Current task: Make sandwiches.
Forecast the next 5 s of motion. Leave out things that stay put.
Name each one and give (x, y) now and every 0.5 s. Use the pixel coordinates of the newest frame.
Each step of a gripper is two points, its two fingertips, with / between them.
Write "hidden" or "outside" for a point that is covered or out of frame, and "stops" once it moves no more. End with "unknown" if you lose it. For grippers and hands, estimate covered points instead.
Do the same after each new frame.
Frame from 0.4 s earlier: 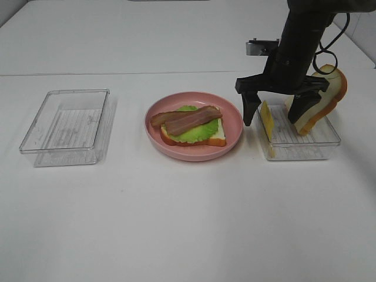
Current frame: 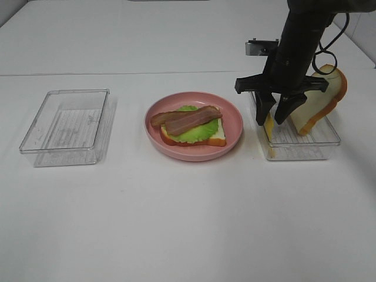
yellow cheese slice: (269, 125) (249, 101) (229, 78) (186, 82) (175, 112) (192, 118) (193, 122) stops
black robot gripper: (260, 125)/(279, 124) (244, 100)/(257, 99) (228, 75)/(235, 74) (185, 78)/(189, 78) (179, 106)/(183, 106) (201, 116)/(205, 115) (186, 87)/(232, 93) (256, 42)/(304, 48) (311, 53)/(362, 61) (315, 73)/(344, 77) (317, 89)/(330, 89)

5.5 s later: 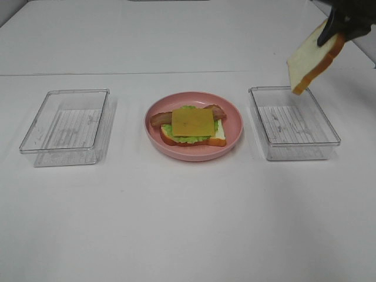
white bread slice: (316, 56) (234, 66) (191, 90) (185, 107) (190, 112) (194, 117) stops
black robot gripper: (320, 46)/(332, 46) (240, 56)/(251, 60) (199, 79)/(209, 85) (192, 96)/(202, 102) (189, 93)/(217, 108) (221, 71)/(264, 81) (286, 56)/(337, 58) outside outside outside outside

